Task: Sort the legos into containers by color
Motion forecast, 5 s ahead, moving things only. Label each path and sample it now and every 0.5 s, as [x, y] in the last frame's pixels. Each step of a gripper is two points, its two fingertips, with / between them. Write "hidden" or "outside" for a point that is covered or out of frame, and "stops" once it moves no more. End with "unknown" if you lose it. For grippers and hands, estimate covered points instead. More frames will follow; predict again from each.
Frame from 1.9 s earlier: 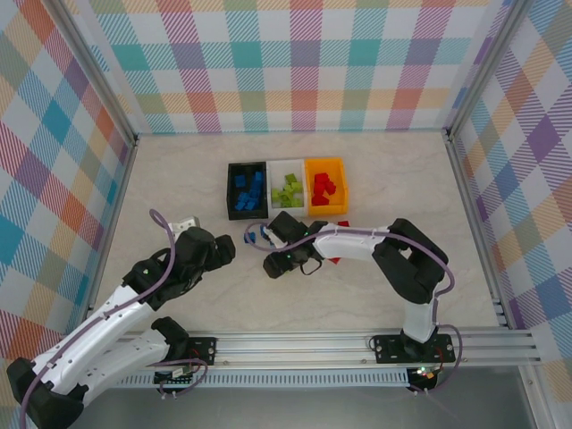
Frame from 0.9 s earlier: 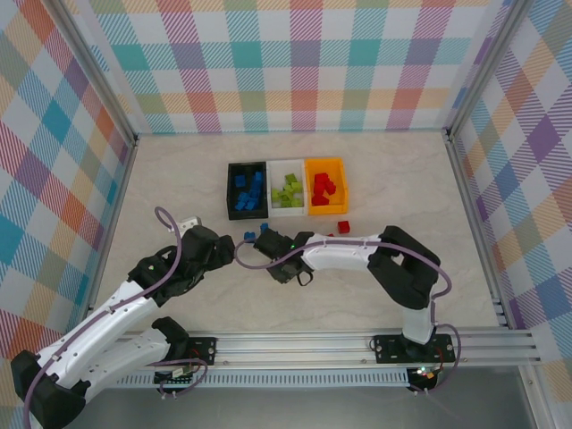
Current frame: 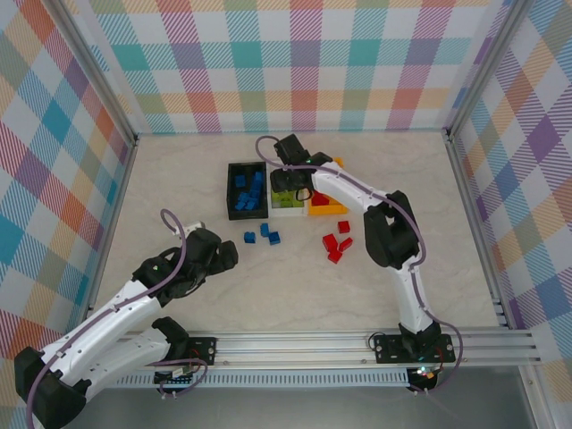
red lego brick: [330, 242] [330, 242] [330, 242] [332, 245] hidden [320, 189] stops
red lego brick: [334, 256] [334, 256] [334, 256] [334, 256] [334, 256] [334, 256] hidden hidden hidden hidden [326, 192]
robot's right gripper: [277, 183]/[294, 180] [307, 211]/[327, 209] [320, 239]/[336, 236] [324, 242]/[333, 240] [315, 187]/[325, 186] [311, 179]/[331, 178] [329, 239]/[352, 240] [320, 262]/[340, 263] [325, 255]/[338, 255] [320, 228]/[329, 228] [312, 173]/[322, 174]

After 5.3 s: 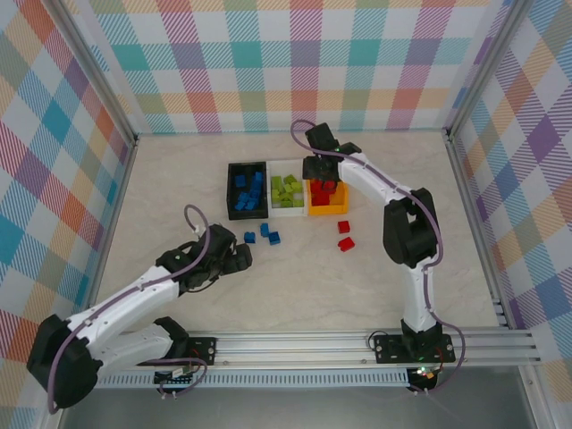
blue lego brick: [249, 238] hidden hidden hidden hidden hidden hidden [242, 189] [242, 189] hidden hidden
robot's left gripper: [212, 262]/[243, 254] [229, 244]/[255, 241] [236, 238]/[257, 238] [242, 237]/[251, 237] [235, 202]/[245, 200] [240, 181]/[249, 180] [227, 186]/[255, 181] [200, 229]/[231, 217] [190, 255]/[221, 241] [189, 255]/[219, 241] [191, 258]/[222, 245]
robot's right gripper: [310, 172]/[329, 172] [316, 181]/[335, 181] [318, 184]/[336, 185] [318, 182]/[336, 182] [320, 191]/[339, 192] [323, 202]/[341, 202] [291, 232]/[311, 227] [267, 239]/[286, 233] [270, 242]/[280, 238] [247, 203]/[257, 200] [239, 184]/[256, 180]

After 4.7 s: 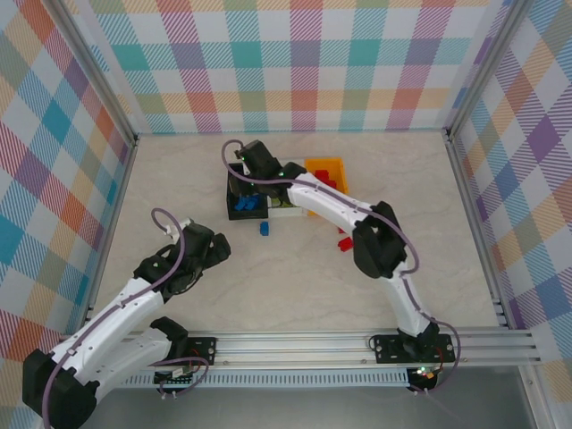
red lego brick: [343, 227] [343, 227] [343, 227] hidden hidden hidden [327, 194] stops
robot's left gripper: [188, 257]/[219, 243] [194, 259]/[224, 246] [199, 257]/[229, 245] [201, 257]/[231, 245] [201, 257]/[231, 245] [201, 257]/[231, 245] [202, 258]/[232, 246] stops
robot's right gripper: [237, 184]/[246, 182] [238, 179]/[256, 175] [297, 224]/[319, 220] [330, 237]/[353, 237] [337, 227]/[350, 228] [339, 208]/[348, 209] [319, 180]/[330, 181] [329, 202]/[351, 204] [334, 242]/[354, 243] [331, 247]/[349, 246] [333, 246]/[345, 245]

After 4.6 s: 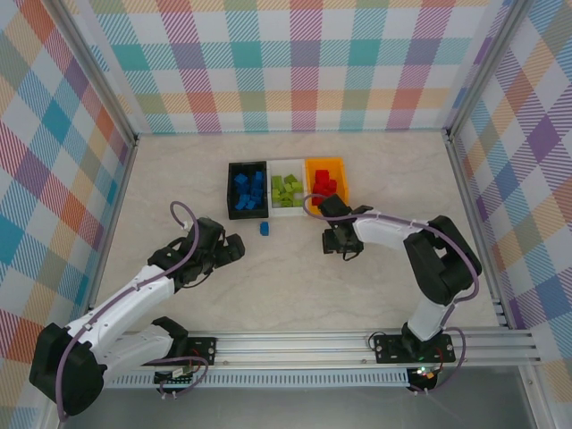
blue lego brick: [265, 229] [265, 229] [265, 229] [265, 229] [265, 229] hidden hidden hidden hidden [237, 189] [237, 189]
robot's left gripper: [206, 257]/[236, 245] [206, 258]/[236, 246] [206, 258]/[236, 247] [206, 258]/[236, 246] [217, 254]/[248, 246] [244, 250]/[268, 251] [260, 230]/[271, 231] [252, 217]/[258, 216] [231, 193]/[253, 189] [177, 193]/[211, 181] [173, 215]/[204, 211]
robot's right gripper: [331, 247]/[349, 246] [333, 245]/[345, 244] [320, 180]/[332, 180] [318, 177]/[337, 178] [312, 179]/[335, 179] [318, 212]/[341, 212] [320, 209]/[343, 208] [321, 210]/[344, 210] [324, 208]/[348, 208] [339, 207]/[372, 210] [368, 204]/[401, 209]

